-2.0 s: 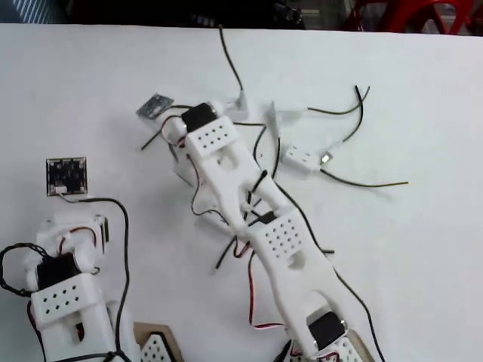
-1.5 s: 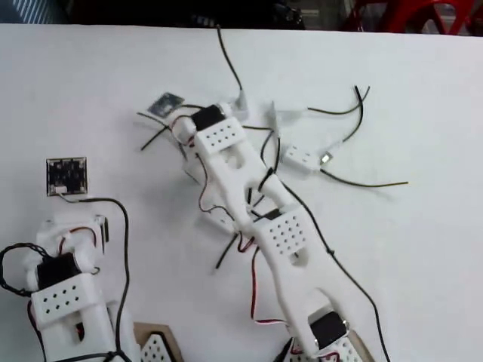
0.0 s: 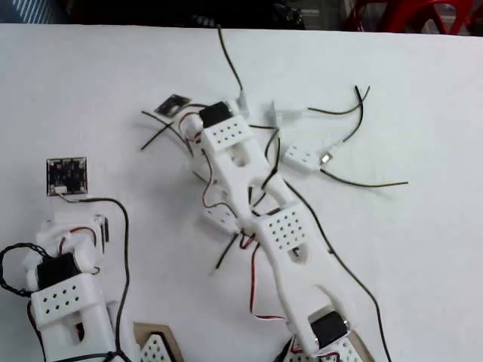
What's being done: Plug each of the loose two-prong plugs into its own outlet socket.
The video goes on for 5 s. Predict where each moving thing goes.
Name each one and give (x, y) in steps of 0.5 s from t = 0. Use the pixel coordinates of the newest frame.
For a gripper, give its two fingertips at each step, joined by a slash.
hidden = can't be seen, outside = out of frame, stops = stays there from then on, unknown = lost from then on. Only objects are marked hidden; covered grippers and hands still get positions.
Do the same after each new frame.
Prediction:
white plug with black cord: (186, 143) (187, 143) (188, 143) (189, 143) (191, 137) (193, 132) (181, 134) (184, 149) (202, 155) (209, 185) (270, 158)
left gripper: (104, 220)/(100, 219) (104, 220)/(100, 219) (104, 220)/(100, 219) (104, 220)/(100, 219) (104, 220)/(100, 218) (104, 219)/(100, 217) (106, 218)/(101, 217) (108, 201)/(102, 198) (140, 163)/(134, 162) (201, 179)/(189, 181) (205, 192)/(168, 181)
right gripper: (201, 170)/(211, 164) (202, 169)/(212, 163) (203, 168)/(213, 162) (205, 167)/(214, 161) (205, 163)/(214, 156) (206, 158)/(215, 152) (194, 164)/(204, 157) (192, 183)/(202, 177) (201, 189)/(216, 182) (196, 209)/(212, 201) (247, 166)/(263, 168)

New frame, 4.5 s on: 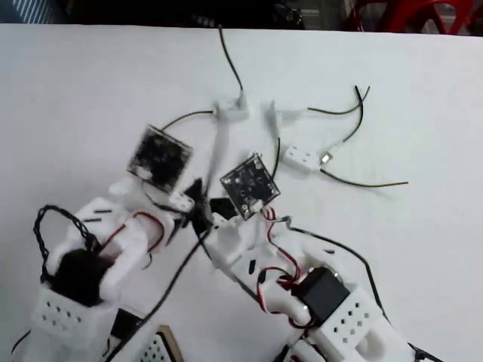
white plug with black cord: (209, 185) (270, 158) (321, 136) (333, 135) (346, 133) (351, 133) stops
white outlet socket with black cord: (238, 226) (238, 226) (237, 226) (236, 228) (234, 229) (231, 232) (227, 235) (226, 235) (226, 234) (234, 225) (226, 201)
left gripper: (201, 179)/(189, 181) (205, 192)/(168, 181) (211, 204)/(156, 182) (221, 209)/(180, 187) (231, 215)/(204, 192) (232, 219)/(211, 198) (210, 207)/(198, 186) (203, 224)/(205, 200) (209, 237)/(213, 214) (212, 237)/(214, 215) (205, 224)/(202, 204)
right gripper: (196, 209)/(212, 201) (247, 166)/(263, 168) (290, 131)/(306, 140) (303, 126)/(317, 137) (316, 120)/(329, 133) (321, 118)/(334, 132) stops

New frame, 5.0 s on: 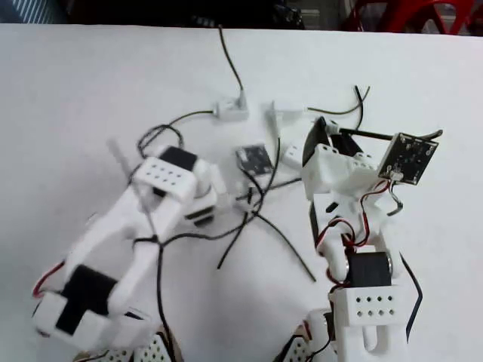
white plug with black cord: (351, 133) (351, 133) (337, 135) (259, 154) (205, 171) (190, 179) (180, 184) (177, 189) (180, 168) (190, 136) (208, 115)
white outlet socket with black cord: (226, 201) (205, 192) (198, 192) (200, 194) (201, 194) (202, 194) (202, 193) (201, 194) (203, 167) (215, 136) (232, 126)
left gripper: (205, 224)/(202, 204) (193, 220)/(181, 199) (177, 203)/(155, 179) (145, 193)/(114, 180) (127, 195)/(93, 193) (125, 199)/(92, 200) (124, 202)/(91, 204) stops
right gripper: (321, 118)/(334, 132) (321, 118)/(334, 132) (307, 125)/(321, 137) (237, 160)/(252, 161) (190, 186)/(204, 181) (177, 196)/(191, 191) (169, 202)/(183, 198) (169, 205)/(182, 201) (170, 180)/(184, 176) (178, 144)/(195, 139) (198, 124)/(228, 113)

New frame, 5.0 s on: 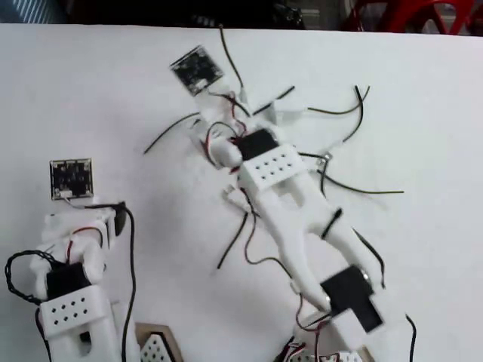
white plug with black cord: (208, 115) (207, 115) (207, 115) (207, 115) (207, 115) (207, 115) (207, 115) (207, 115) (202, 121) (194, 120) (190, 117)
white outlet socket with black cord: (232, 126) (231, 126) (230, 126) (230, 126) (230, 126) (230, 126) (230, 126) (230, 126) (229, 127) (192, 148) (168, 161)
white plug with black cord: (342, 139) (342, 139) (342, 139) (342, 139) (342, 139) (342, 139) hidden hidden hidden (229, 230) (229, 232)
right gripper: (198, 124)/(228, 113) (240, 137)/(271, 127) (282, 147)/(313, 140) (312, 146)/(344, 145) (316, 143)/(345, 152) (322, 145)/(348, 154) (326, 149)/(338, 156) (312, 137)/(324, 140) (253, 185)/(265, 182) (217, 235)/(228, 227) (217, 246)/(228, 237)

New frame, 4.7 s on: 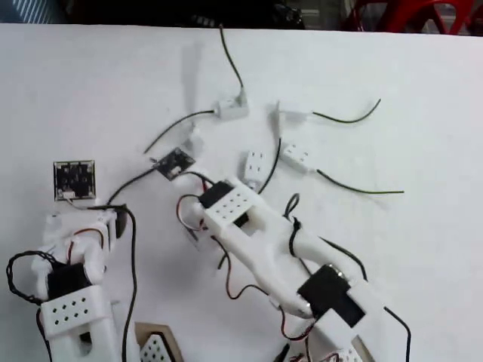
white plug with black cord: (229, 230) (229, 233) (230, 236) (230, 238) (230, 238) (230, 238) (225, 225) (202, 161) (190, 147) (180, 172) (222, 182)
left gripper: (125, 206)/(93, 207) (125, 206)/(93, 207) (125, 206)/(93, 207) (125, 206)/(93, 207) (125, 206)/(93, 207) (125, 206)/(93, 207) (125, 206)/(93, 207) (125, 198)/(89, 200) (134, 169)/(81, 171) (180, 172)/(127, 165) (201, 196)/(146, 175)
right gripper: (216, 244)/(227, 236) (217, 246)/(229, 238) (219, 248)/(230, 240) (220, 250)/(231, 241) (220, 250)/(231, 242) (221, 252)/(232, 244) (220, 244)/(232, 236) (208, 199)/(221, 192) (193, 186)/(207, 179) (181, 213)/(195, 205) (198, 198)/(213, 192)

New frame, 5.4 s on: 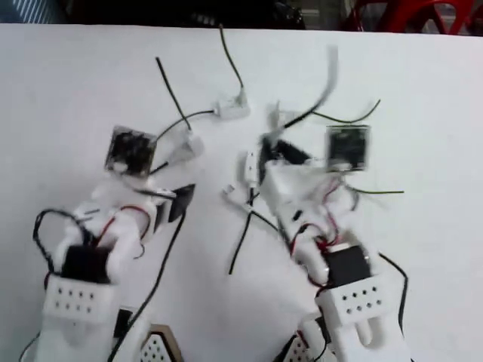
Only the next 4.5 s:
white plug with black cord: (289, 124) (362, 112) (364, 112) (365, 112) (360, 112) (348, 111) (337, 111) (302, 114) (231, 125) (205, 136)
white outlet socket with black cord: (252, 189) (252, 189) (243, 189) (237, 190) hidden hidden hidden (189, 193) stops
white plug with black cord: (255, 214) (255, 214) (248, 213) (227, 211) (200, 209) (196, 213) (191, 217) stops
left gripper: (195, 184)/(145, 162) (246, 173)/(215, 143) (255, 173)/(229, 149) (248, 174)/(228, 154) (226, 173)/(210, 152) (219, 162)/(202, 141) (211, 151)/(194, 130) (189, 157)/(170, 139) (145, 188)/(124, 178) (134, 211)/(115, 204)
right gripper: (265, 138)/(281, 141) (329, 116)/(341, 126) (330, 116)/(342, 126) (331, 116)/(343, 126) (326, 117)/(339, 126) (316, 119)/(329, 127) (306, 122)/(320, 128) (277, 131)/(291, 133) (221, 150)/(235, 146) (202, 162)/(216, 156)

